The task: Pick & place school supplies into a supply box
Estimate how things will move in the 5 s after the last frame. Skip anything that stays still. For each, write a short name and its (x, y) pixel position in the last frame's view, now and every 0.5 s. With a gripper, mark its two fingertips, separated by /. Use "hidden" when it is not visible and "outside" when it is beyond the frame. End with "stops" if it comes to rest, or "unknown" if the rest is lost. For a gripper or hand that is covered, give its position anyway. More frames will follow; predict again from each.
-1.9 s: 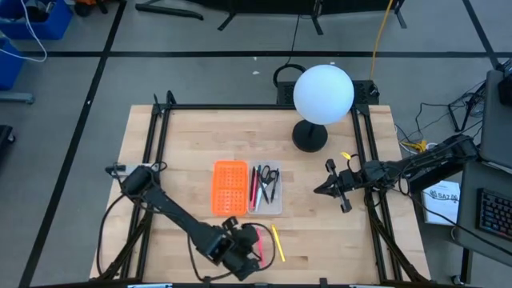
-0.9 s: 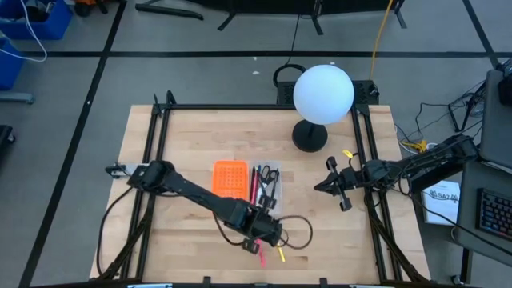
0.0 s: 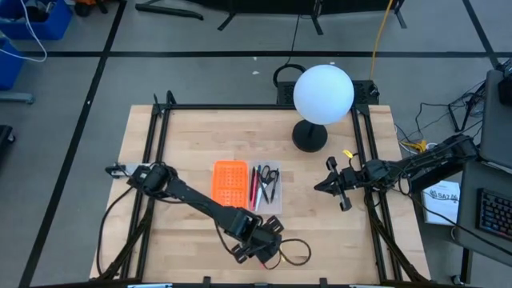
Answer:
pink pen: (260, 248) (260, 248) (260, 248) (261, 248) hidden hidden (254, 199) hidden hidden hidden hidden
robot's left gripper: (272, 241)/(262, 249) (270, 240)/(261, 246) (266, 239)/(257, 244) (263, 242)/(256, 245) (260, 245)/(258, 245) (262, 233)/(260, 234) (251, 204)/(249, 204) (257, 184)/(255, 184) (258, 182)/(256, 182) (257, 179)/(255, 179) (257, 176)/(255, 176)

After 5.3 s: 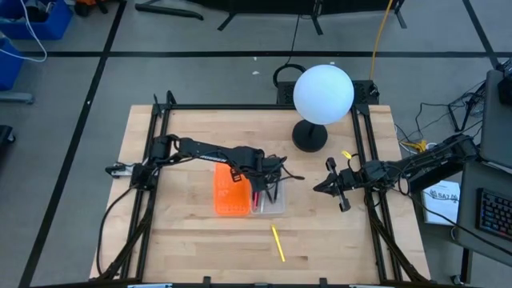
yellow pen: (278, 243) (278, 243) (278, 243) (278, 243) (278, 243) (278, 243) (278, 243) (276, 242) (273, 241) (277, 234) (308, 206)
robot's left gripper: (260, 168)/(255, 169) (263, 165)/(257, 166) (277, 204)/(273, 207) (283, 240)/(283, 241) (291, 246)/(291, 247) (285, 245)/(279, 251) (284, 236)/(275, 244) (280, 237)/(271, 243) (274, 243)/(272, 244) (271, 230)/(270, 231) (267, 195)/(267, 195)

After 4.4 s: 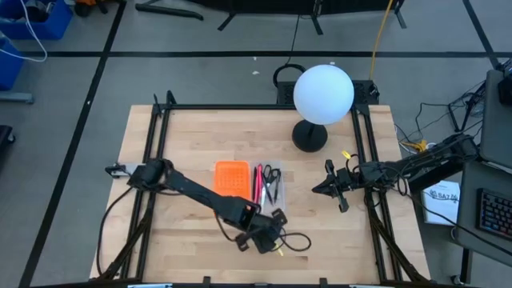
yellow pen: (271, 240) (302, 211) (332, 183) (350, 166) (350, 166) (350, 166) (350, 166) (350, 166) (350, 166) (349, 166) (330, 175)
robot's left gripper: (273, 237)/(272, 238) (268, 196)/(268, 196) (256, 205)/(256, 205) (239, 176)/(239, 176) (222, 170)/(222, 170) (217, 161)/(217, 163) (216, 155)/(216, 157) stops
robot's right gripper: (312, 191)/(312, 191) (312, 191)/(312, 191) (312, 192)/(312, 192) (312, 191)/(312, 191) (312, 190)/(312, 190) (308, 163)/(308, 163) (333, 156)/(333, 156) (338, 164)/(345, 161) (347, 166)/(355, 164) (348, 173)/(353, 171) (339, 179)/(340, 178)

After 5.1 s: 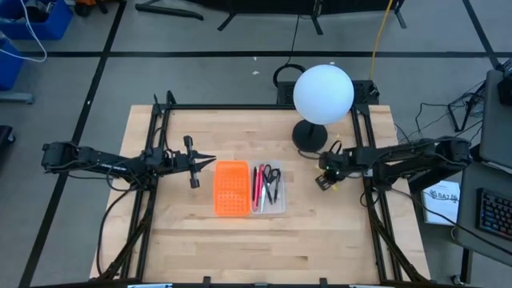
yellow pen: (325, 177) (302, 179) (289, 181) hidden (266, 181) stops
robot's left gripper: (216, 157)/(216, 159) (216, 160)/(216, 162) (216, 160)/(216, 163) (216, 161)/(217, 163) (218, 163)/(218, 165) (218, 164)/(218, 166) (218, 165)/(218, 167) (217, 164)/(218, 165) (206, 167)/(206, 167) (198, 170)/(198, 170) (199, 175)/(199, 175)
robot's right gripper: (332, 182)/(332, 181) (302, 187)/(303, 186) (283, 171)/(283, 170) (270, 170)/(270, 169) (263, 183)/(262, 183) (267, 181)/(266, 180) (269, 180)/(263, 177) (261, 178)/(260, 175) (298, 165)/(298, 165) (316, 169)/(316, 169) (321, 165)/(321, 165)

